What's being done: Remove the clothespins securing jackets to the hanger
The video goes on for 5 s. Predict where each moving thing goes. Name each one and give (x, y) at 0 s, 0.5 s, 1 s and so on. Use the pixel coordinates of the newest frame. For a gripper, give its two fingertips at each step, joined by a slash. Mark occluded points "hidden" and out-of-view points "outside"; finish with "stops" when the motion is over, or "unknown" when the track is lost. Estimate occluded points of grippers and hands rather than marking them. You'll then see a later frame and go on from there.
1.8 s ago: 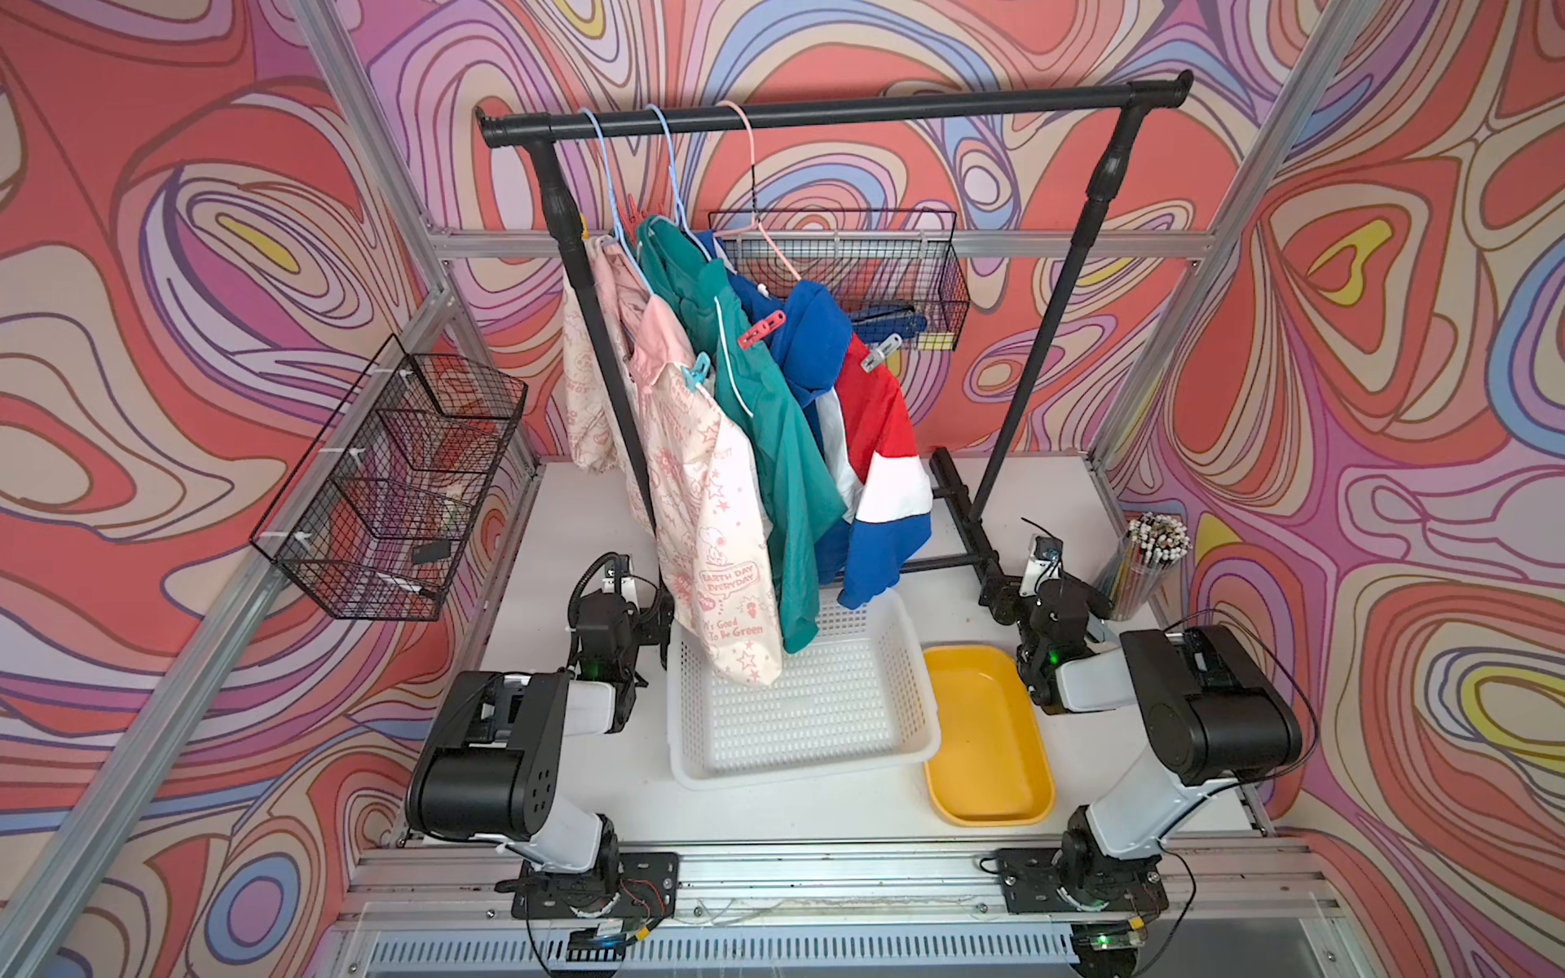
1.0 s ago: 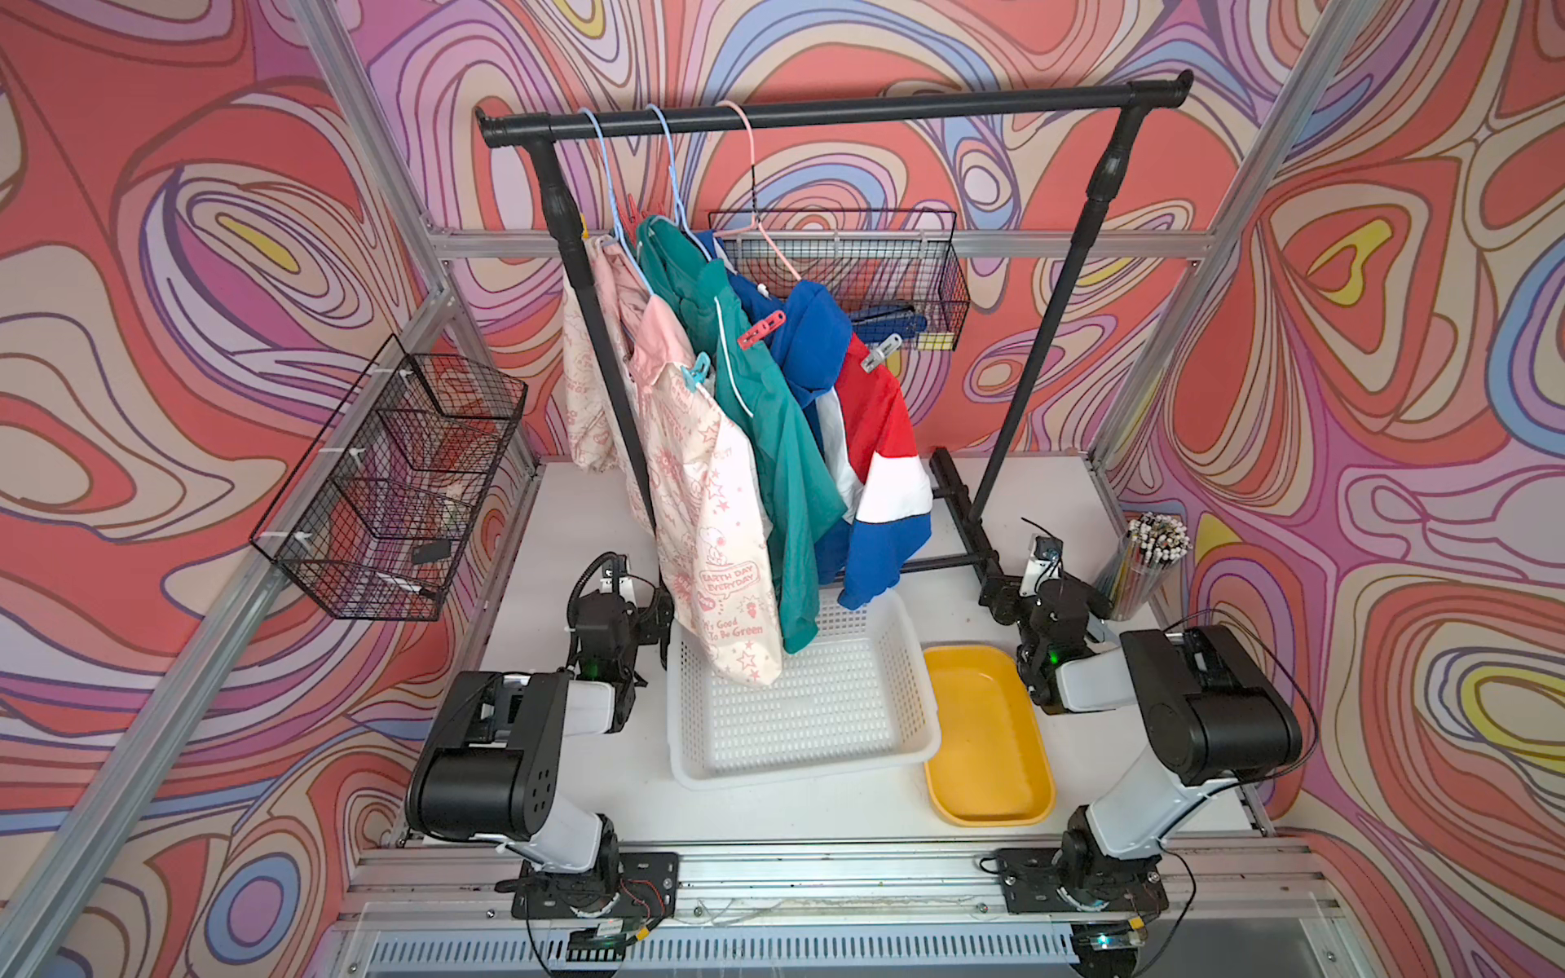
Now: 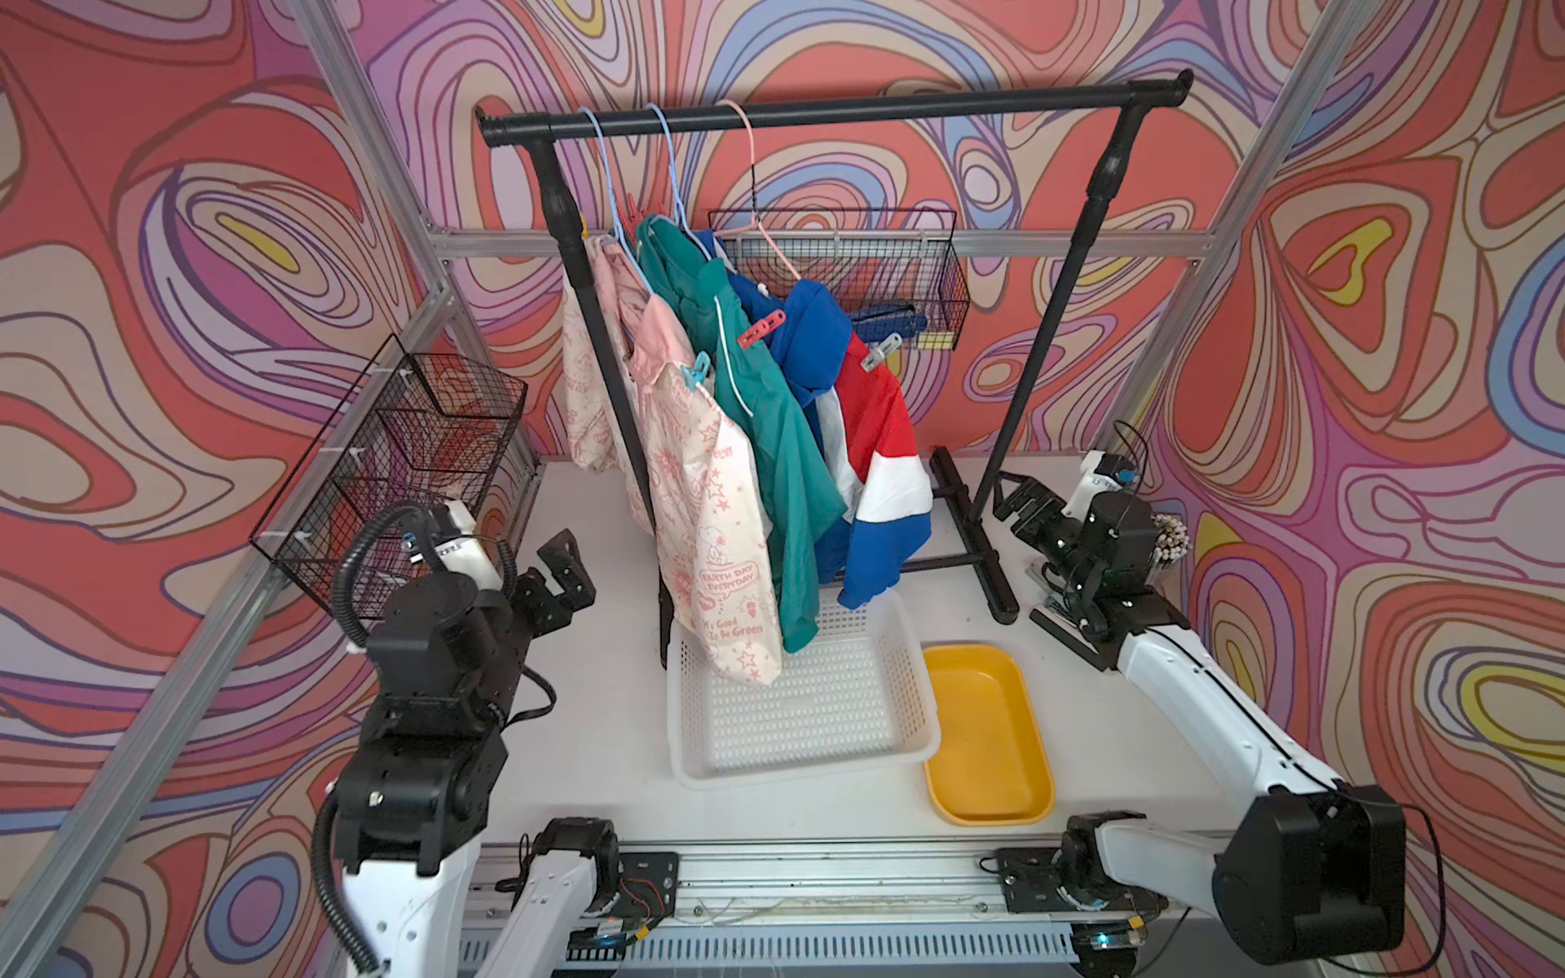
pink floral jacket: (685, 465) (685, 465) (685, 465) (685, 465) (685, 463) (685, 461) (682, 457) (672, 457) (664, 461) (655, 469) (630, 474)
light blue hanger: (636, 281) (636, 281) (636, 281) (636, 281) (636, 281) (636, 281) (635, 280) (633, 274) (631, 269) (621, 269) (594, 280)
blue clothespin: (697, 372) (697, 372) (697, 372) (699, 370) hidden hidden hidden hidden hidden (604, 367) (544, 394)
robot's left gripper: (490, 566)/(570, 533) (576, 520)/(648, 505) (706, 484)/(798, 513) (662, 432)/(761, 428) (610, 409)/(698, 401) (675, 421)/(747, 417) (682, 413)/(717, 408) (661, 412)/(665, 411) (644, 409)/(649, 409) (616, 394)/(621, 394) (559, 397)/(564, 396)
robot's right gripper: (994, 476)/(1035, 503) (947, 497)/(995, 511) (943, 495)/(993, 507) (944, 500)/(995, 510) (946, 498)/(996, 506) (948, 498)/(998, 506) (951, 501)/(1000, 507) (926, 527)/(974, 521) (891, 542)/(939, 528) (882, 535)/(931, 519) (882, 532)/(936, 515)

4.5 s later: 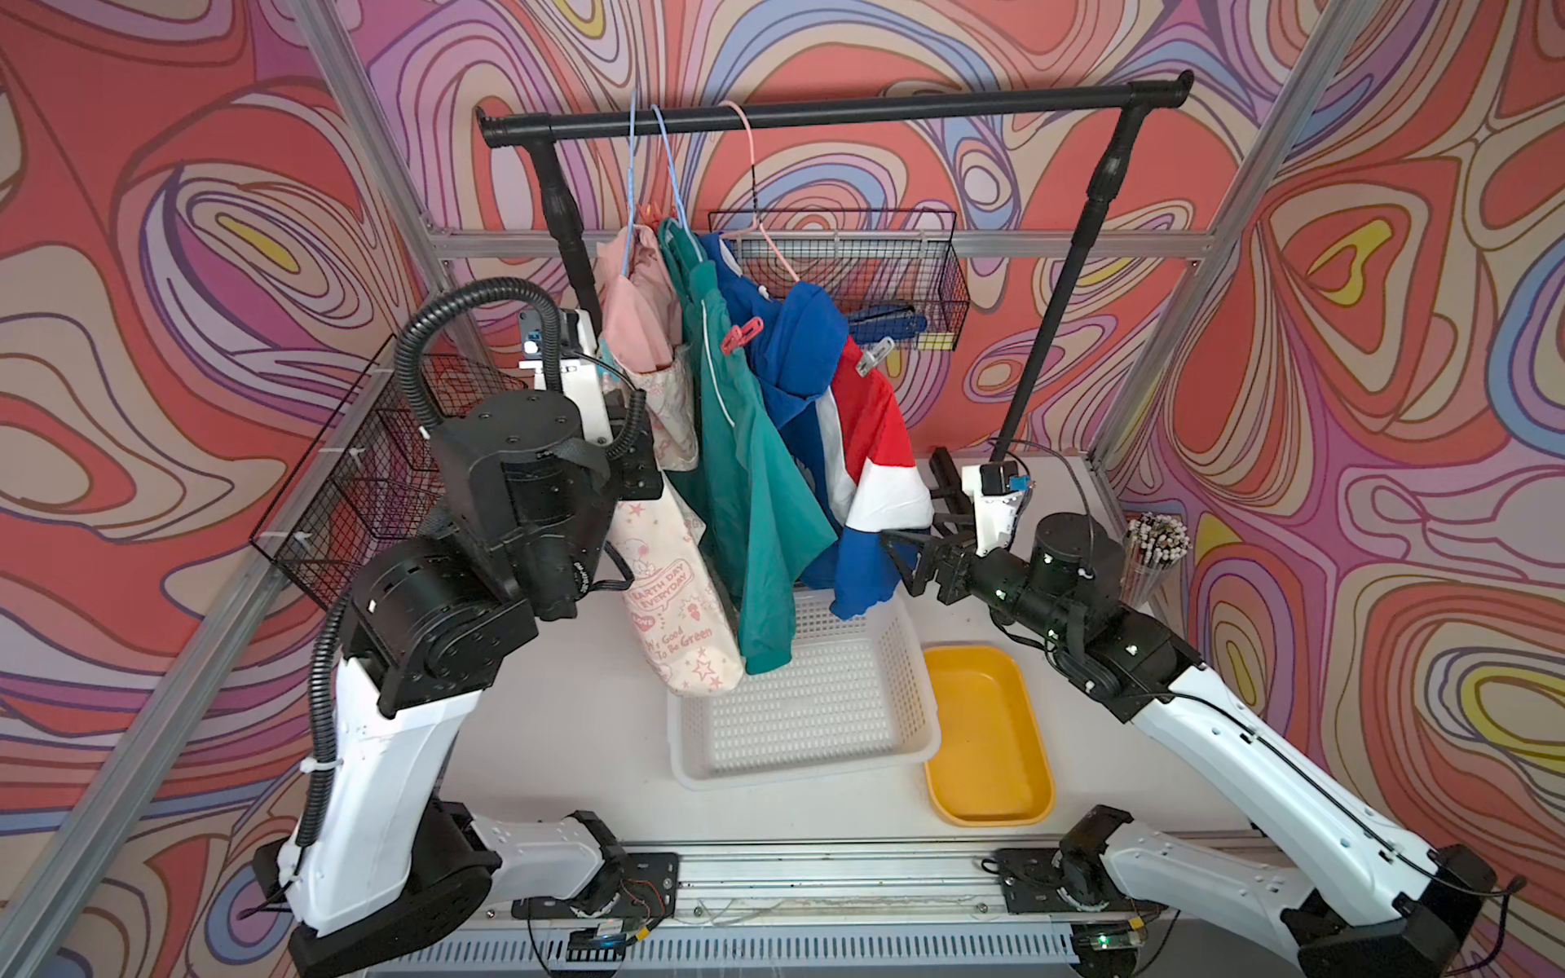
pink floral jacket: (655, 469) (630, 474) (610, 486) (613, 534) (626, 572) (675, 569) (729, 576) (784, 609) (775, 594) (786, 579) (795, 589)
light blue hanger: (621, 269) (594, 280) (578, 298) (604, 347) (640, 384) (713, 375) (782, 373) (832, 396) (836, 393) (838, 390) (841, 412)
blue clothespin: (604, 367) (544, 394) (497, 424) (501, 468) (510, 503) (539, 501) (579, 496) (648, 480) (674, 449) (703, 439) (715, 465)
yellow clothespin: hidden hidden (638, 234) (672, 294) (720, 343) (826, 347) (922, 359) (971, 400) (959, 409) (940, 396) (940, 415)
teal jacket: (741, 445) (742, 440) (741, 430) (730, 406) (718, 386) (704, 383) stops
robot's left gripper: (616, 394)/(621, 394) (559, 397)/(564, 396) (527, 467)/(532, 467) (527, 525)/(531, 526) (541, 532)/(545, 534) (567, 543)/(570, 546) (605, 529)/(608, 532) (662, 512)/(665, 515) (696, 474)/(700, 476) (707, 468)/(711, 470) (736, 495)/(739, 497)
robot's right gripper: (882, 535)/(931, 519) (882, 532)/(936, 515) (816, 576)/(873, 540) (720, 577)/(775, 536) (756, 485)/(809, 471) (809, 450)/(860, 450) (816, 459)/(866, 459) (834, 504)/(885, 503) (802, 534)/(854, 535) (784, 532)/(837, 536) (808, 545)/(864, 550)

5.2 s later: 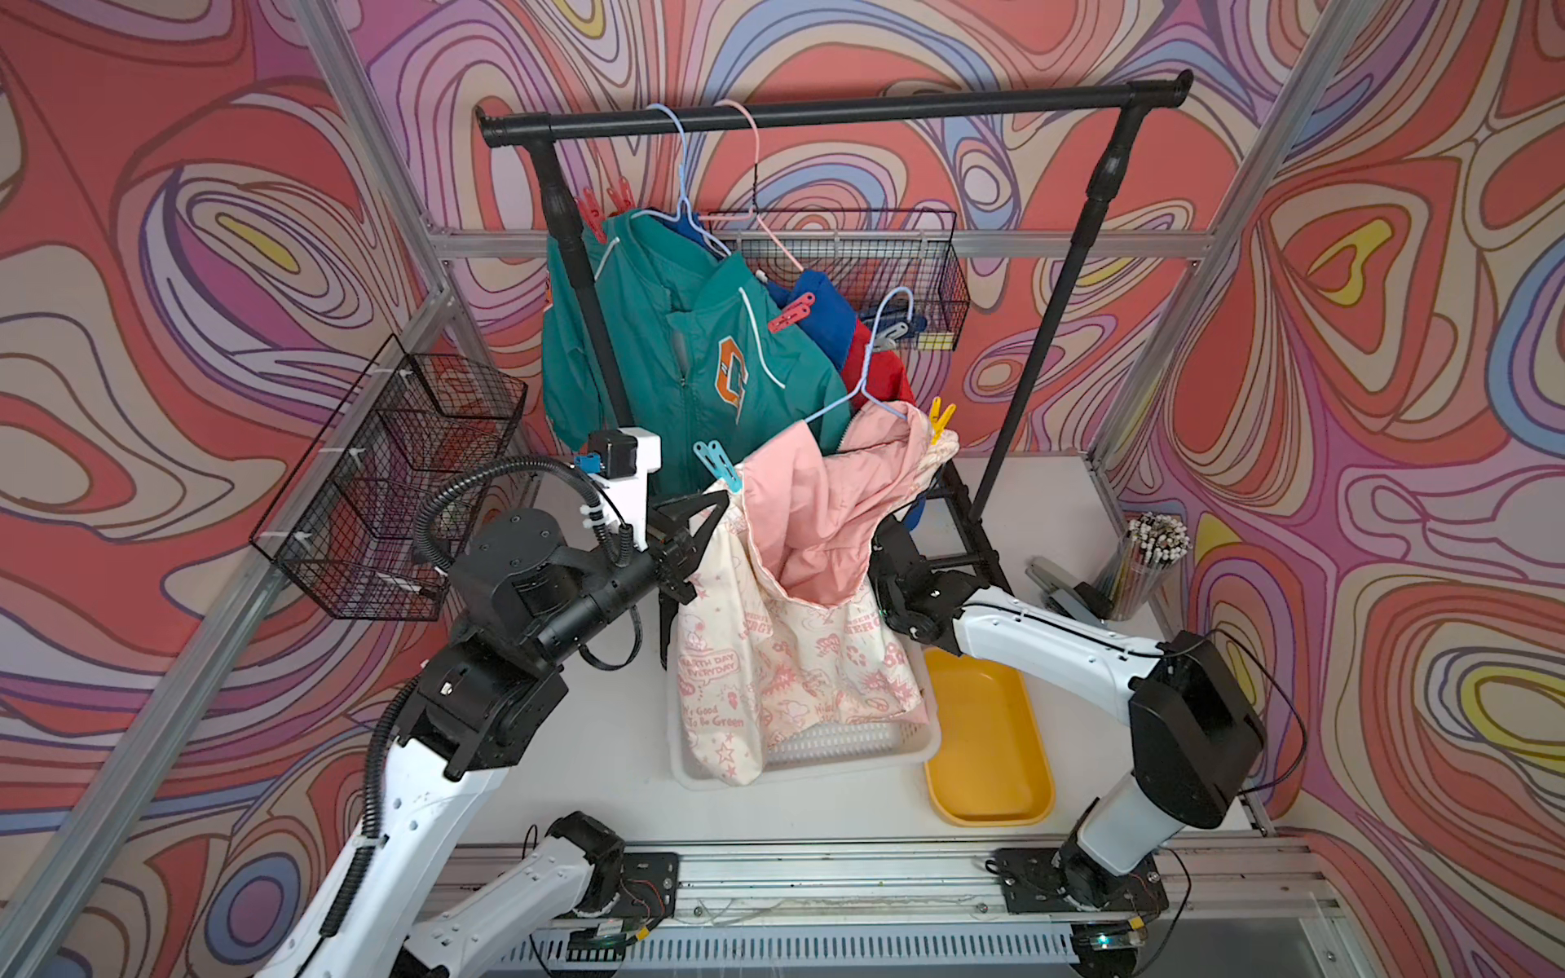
pink floral jacket: (800, 589) (795, 587) (804, 600) (812, 612) (808, 620) (801, 630) stops
light blue hanger: (841, 416) (834, 418) (838, 436) (839, 452) (828, 469) (815, 491) (807, 509) stops
blue clothespin: (719, 467) (707, 477) (704, 507) (701, 531) (694, 546) (687, 565) (685, 579) (687, 584) (687, 584) (687, 584) hidden
yellow clothespin: (939, 421) (939, 416) (954, 431) (965, 444) (949, 461) (928, 482) (915, 504) hidden hidden hidden hidden
robot's left gripper: (722, 491)/(725, 492) (715, 503)/(717, 504) (716, 541)/(717, 542) (713, 560)/(714, 561) (698, 571)/(700, 572) (693, 599)/(694, 600) (693, 604)/(695, 605) (694, 606)/(695, 607) (694, 607)/(696, 608) (694, 608)/(696, 609) (657, 594)/(690, 604)
robot's right gripper: (815, 549)/(872, 555) (827, 551)/(884, 557) (856, 567)/(916, 571) (886, 567)/(944, 572) (918, 558)/(972, 571) (953, 530)/(998, 548) (894, 486)/(940, 474) (817, 483)/(854, 462) (805, 473)/(830, 459) (804, 470)/(806, 468) (803, 466)/(806, 465)

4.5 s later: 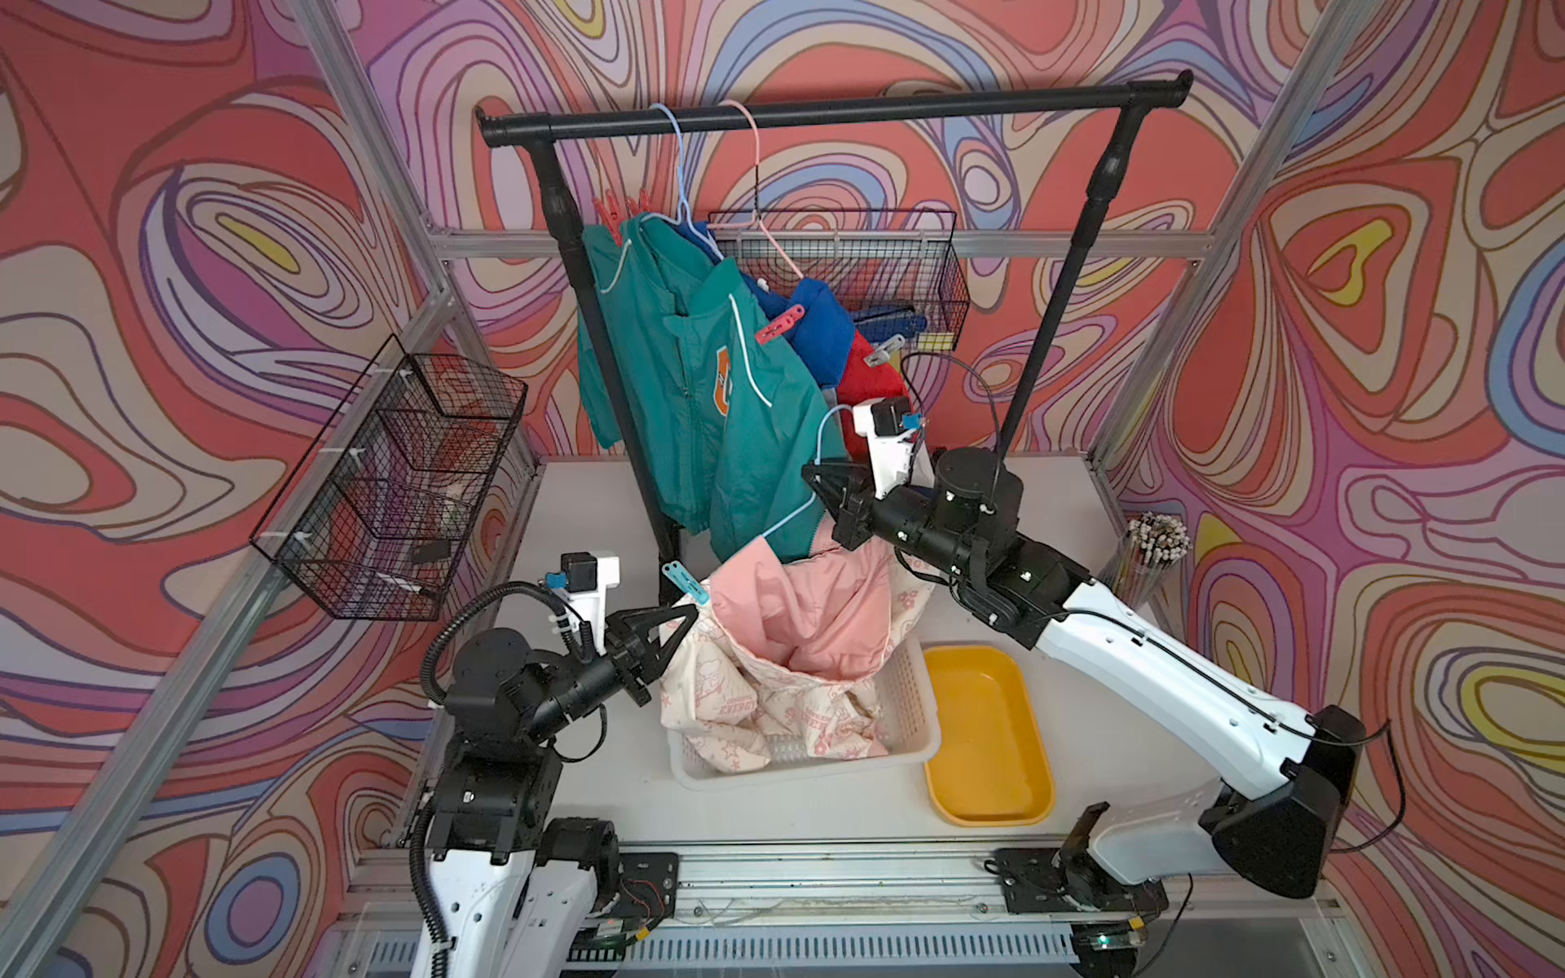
light blue hanger: (807, 513) (807, 513) (807, 513) (809, 515) (813, 518) (817, 523) (820, 537) (823, 544) (833, 526) (819, 537) (800, 568)
blue clothespin: (687, 584) hidden hidden hidden hidden hidden hidden hidden (753, 543) (725, 568) (706, 600)
robot's left gripper: (694, 608)/(696, 609) (657, 594)/(690, 604) (648, 551)/(695, 565) (725, 539)/(770, 567) (748, 562)/(771, 577) (769, 576)/(771, 578) (760, 598)/(763, 600) (759, 582)/(762, 585) (780, 552)/(782, 555) (753, 567)/(755, 570) (746, 632)/(748, 636)
robot's right gripper: (804, 470)/(806, 468) (803, 466)/(806, 465) (799, 465)/(801, 464) (804, 472)/(806, 470) (804, 477)/(806, 475) (803, 485)/(813, 477) (831, 481)/(875, 459) (950, 484)/(988, 495) (973, 493)/(1004, 513) (964, 499)/(992, 517) (926, 560)/(952, 571)

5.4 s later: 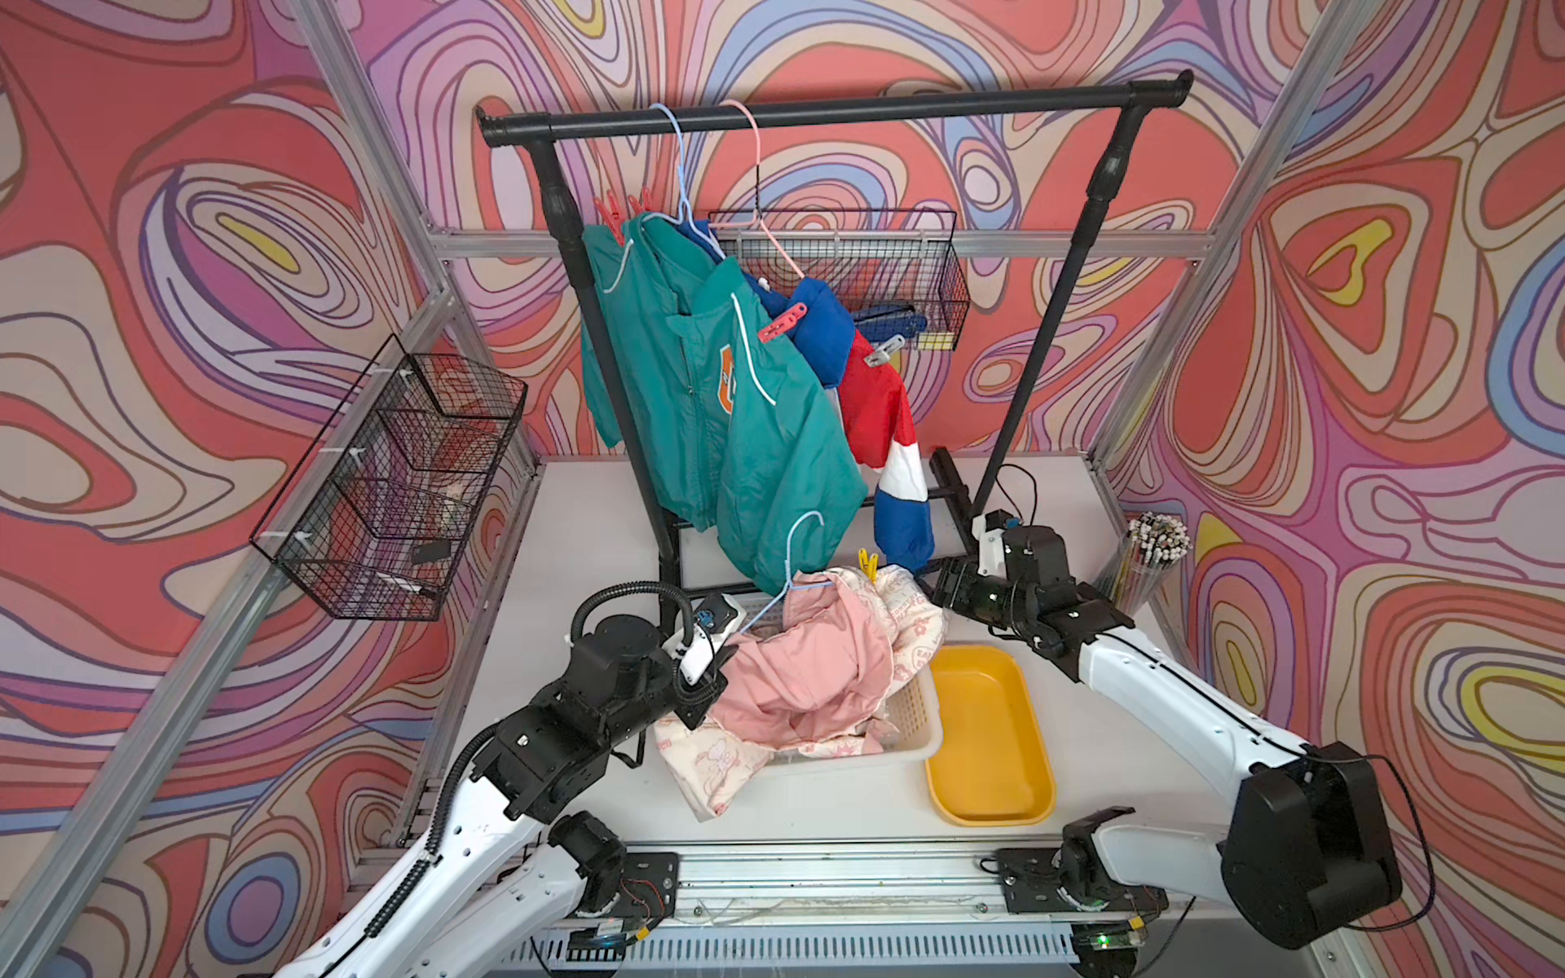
pink floral jacket: (797, 677) (790, 670) (782, 670) (782, 676) (810, 664) (838, 648) (857, 649) (876, 654) stops
light blue hanger: (790, 592) (765, 582) (760, 584) (769, 586) (800, 575) (834, 568) (869, 571) (901, 578) (933, 609) (947, 636) (954, 651)
blue clothespin: (704, 621) (668, 636) (658, 643) (676, 635) (713, 614) (753, 611) (792, 615) (835, 616) (873, 657) (888, 679) (895, 697)
yellow clothespin: (868, 565) (853, 543) (851, 540) (849, 548) (874, 542) (906, 534) (937, 541) (965, 551) (988, 574) (995, 585) (998, 589)
white plastic basket: (802, 685) (802, 685) (802, 685) (802, 685) (825, 671) (847, 660) stops
yellow tray: (985, 733) (985, 733) (985, 733) (985, 733) (1007, 732) (1024, 729) stops
robot's left gripper: (731, 643)/(734, 646) (710, 640)/(713, 642) (704, 640)/(707, 643) (711, 640)/(714, 643) (743, 628)/(746, 631) (780, 618)/(783, 621) (803, 617)/(805, 620) (838, 606)/(840, 609) (866, 633)/(868, 636) (875, 653)/(876, 657) (882, 669)/(884, 673)
robot's right gripper: (917, 574)/(948, 586) (922, 575)/(952, 588) (869, 587)/(892, 591) (853, 606)/(870, 608) (892, 590)/(907, 595) (909, 573)/(938, 582) (966, 548)/(994, 563) (989, 528)/(1014, 548) (987, 532)/(1010, 554) (994, 560)/(1015, 582) (991, 568)/(1006, 586)

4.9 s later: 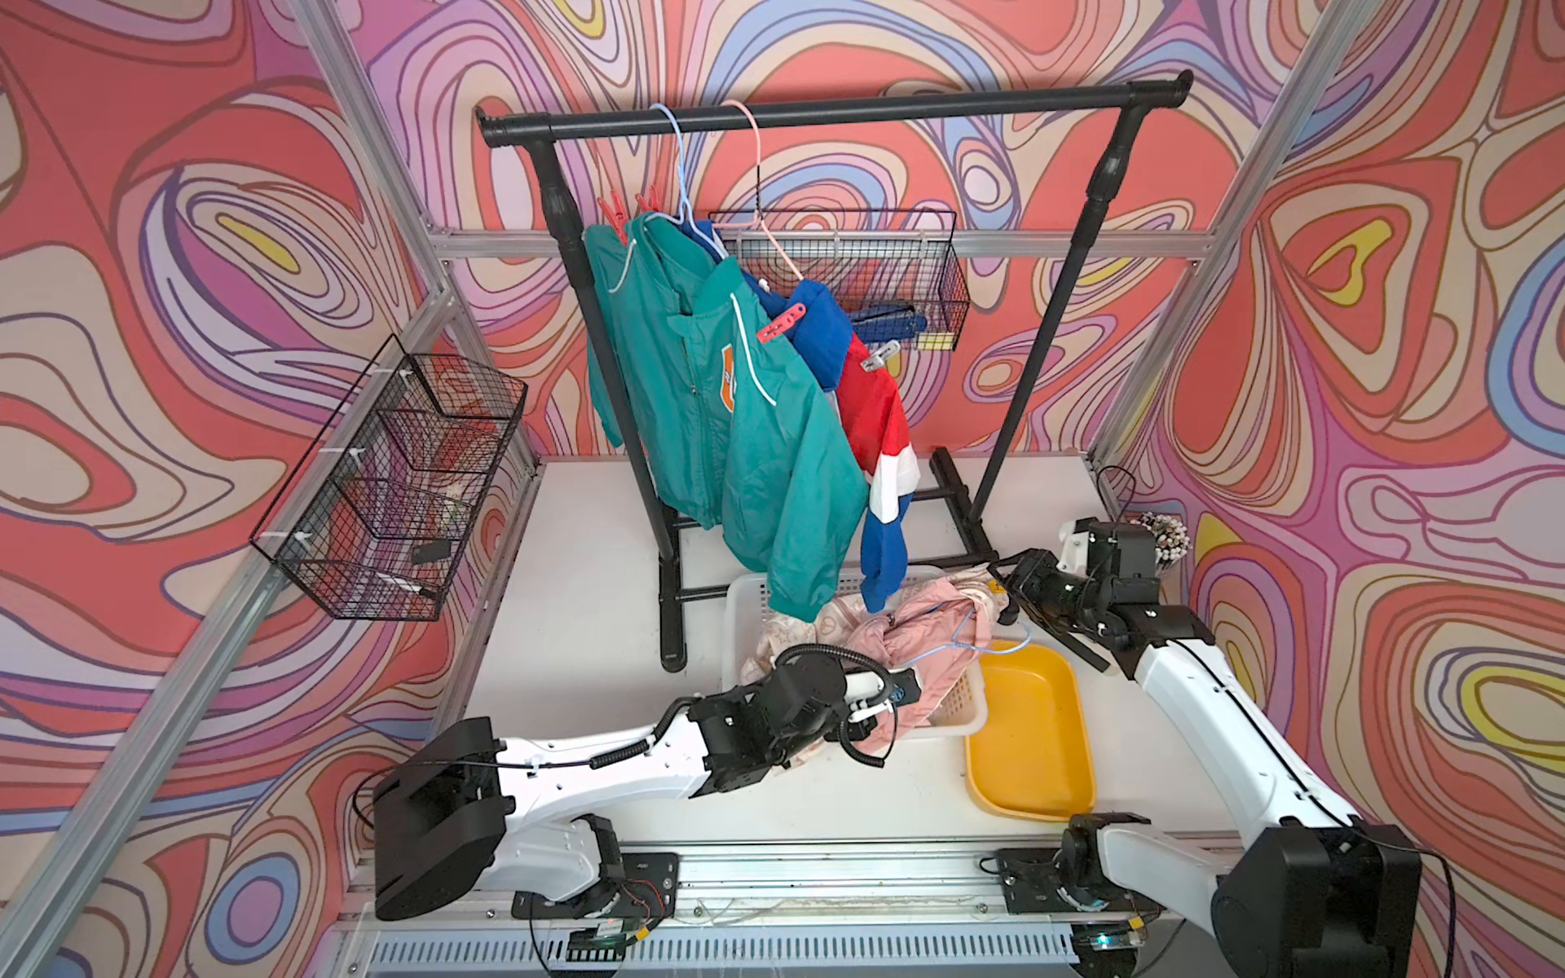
robot's right gripper: (991, 566)/(1007, 585) (993, 573)/(1004, 585) (997, 579)/(1003, 586) (995, 583)/(1000, 588) (999, 584)/(1002, 587) (999, 583)/(1003, 587) (989, 575)/(1004, 591) (989, 578)/(998, 588) (990, 580)/(996, 587) (995, 580)/(1000, 586) (1017, 583)/(1023, 589)

